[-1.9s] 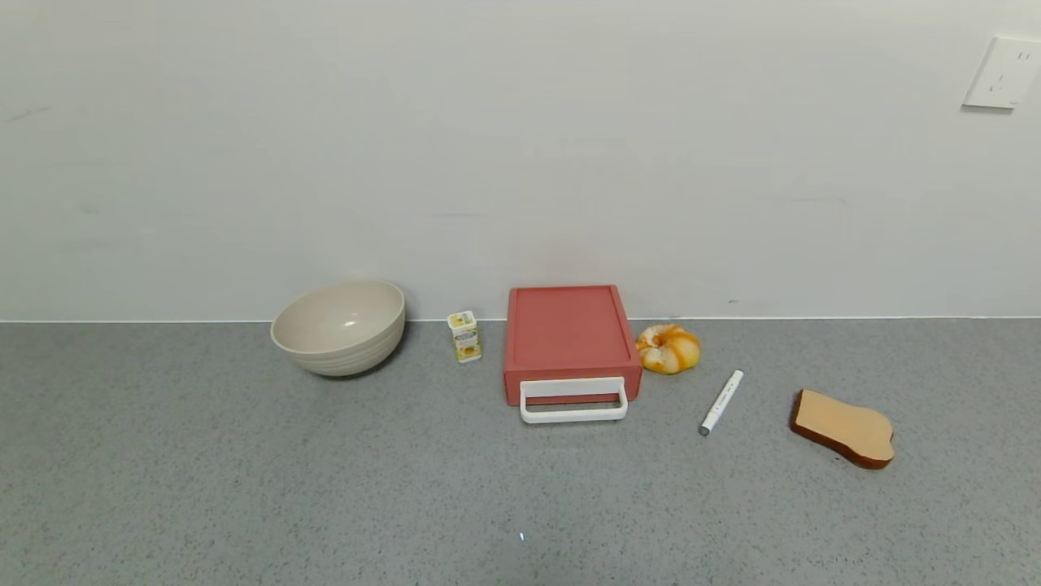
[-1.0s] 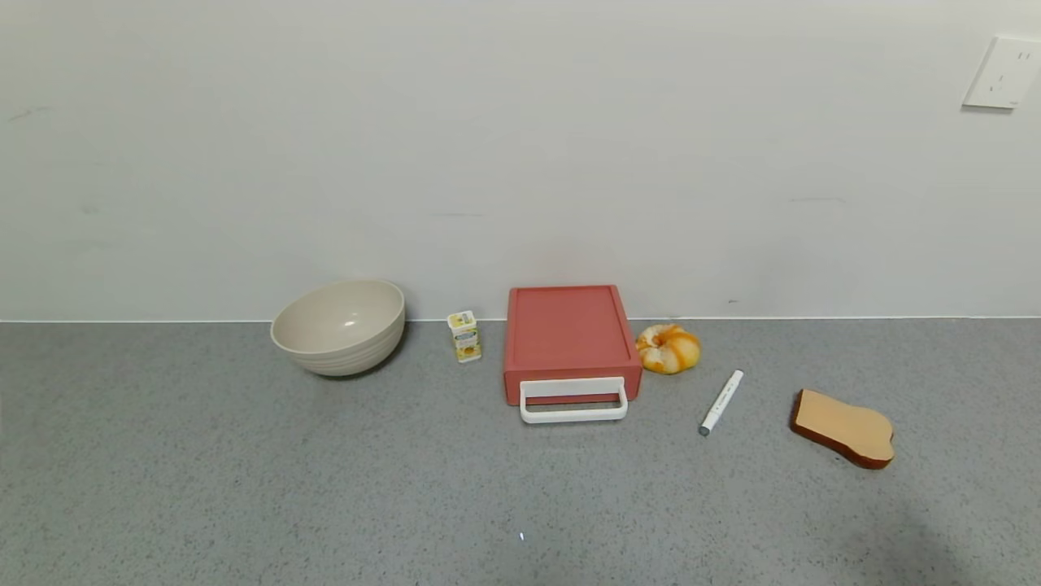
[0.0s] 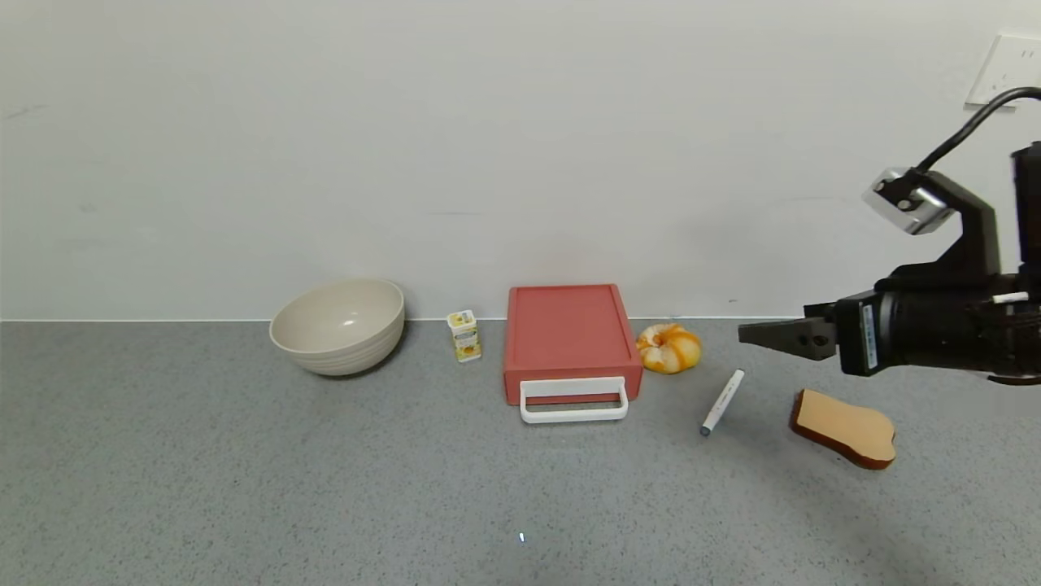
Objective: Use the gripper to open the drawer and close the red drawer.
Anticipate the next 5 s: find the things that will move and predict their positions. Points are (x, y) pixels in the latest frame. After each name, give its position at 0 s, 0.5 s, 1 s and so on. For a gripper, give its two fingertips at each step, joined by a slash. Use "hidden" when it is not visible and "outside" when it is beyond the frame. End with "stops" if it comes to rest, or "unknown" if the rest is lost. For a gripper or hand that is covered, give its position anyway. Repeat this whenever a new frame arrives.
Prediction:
red drawer with white handle: (571, 355) (571, 355) (571, 355) (571, 355) (571, 355) (571, 355) (571, 355) (571, 355) (572, 362) (573, 373) (576, 391)
robot's right gripper: (744, 332)/(809, 314) (724, 337)/(753, 329) (727, 340)/(731, 339) (679, 356)/(683, 355) (603, 373)/(607, 372) (577, 395)/(580, 394) (561, 399)/(564, 398) (551, 401)/(554, 400) (550, 408)/(553, 407) (555, 425)/(558, 424) (557, 453)/(560, 451)

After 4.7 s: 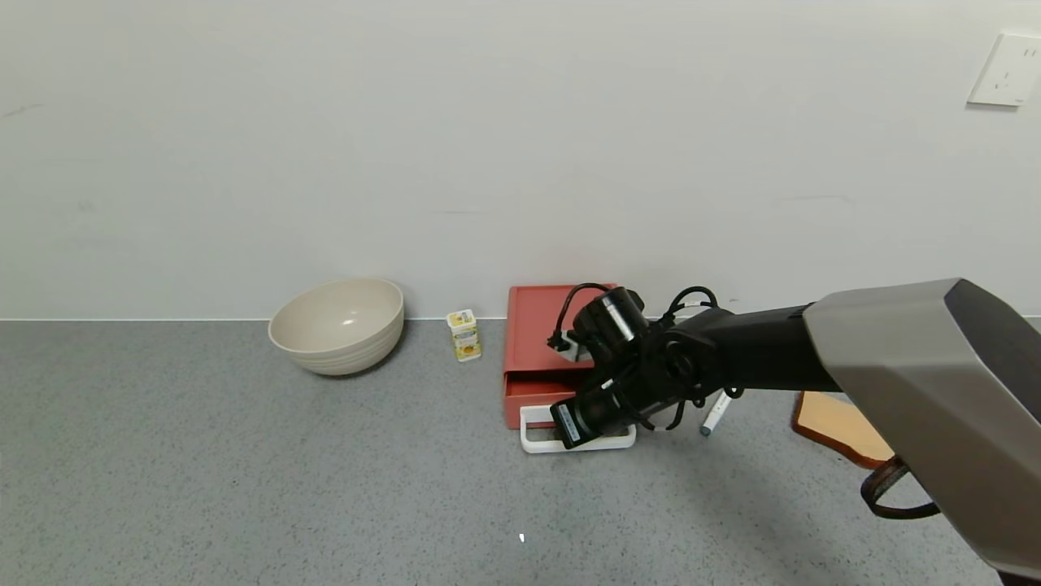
red drawer with white handle: (574, 378) (578, 402) (581, 426) (581, 449) stops
robot's right gripper: (557, 437)/(561, 435) (557, 469)/(561, 468) (563, 503)/(567, 501) (553, 527)/(557, 525) (550, 527)/(554, 525) (574, 495)/(578, 493) (683, 449)/(686, 446) (727, 395)/(731, 393) (739, 387)/(742, 385) (721, 431)/(724, 430) (670, 472)/(674, 470)

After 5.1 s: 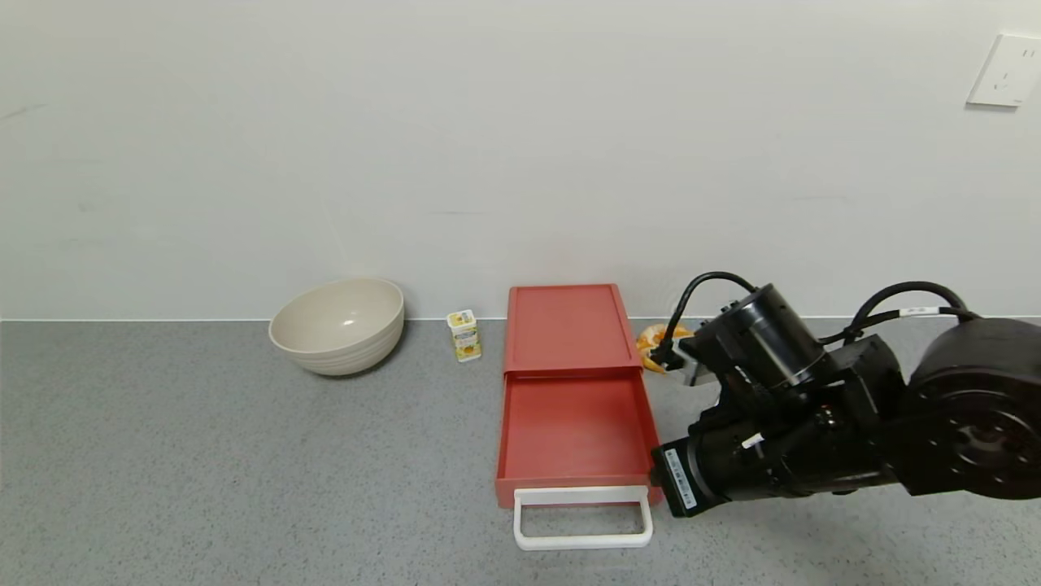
red drawer with white handle: (581, 449) (581, 449) (580, 447) (579, 442) (578, 428) (575, 400) (574, 379) (573, 367) (572, 361) stops
robot's right gripper: (657, 477)/(661, 475) (619, 492)/(623, 490) (607, 507)/(611, 505) (600, 502)/(604, 500) (591, 475)/(595, 474) (581, 441)/(585, 439) (582, 406)/(586, 405) (578, 396)/(581, 395) (576, 385)/(580, 384) (575, 380)/(579, 379) (576, 376)/(580, 375)

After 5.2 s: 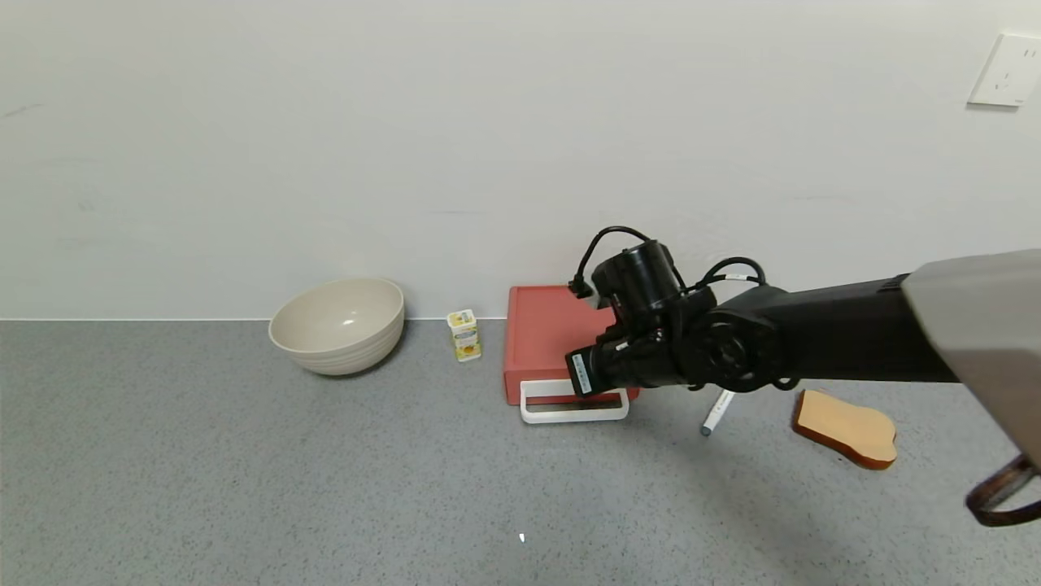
robot's right gripper: (581, 369)/(585, 368) (647, 369)/(651, 367) (702, 379)/(706, 377) (703, 391)/(741, 372) (728, 398)/(781, 368) (838, 424)/(902, 382) outside outside outside outside outside

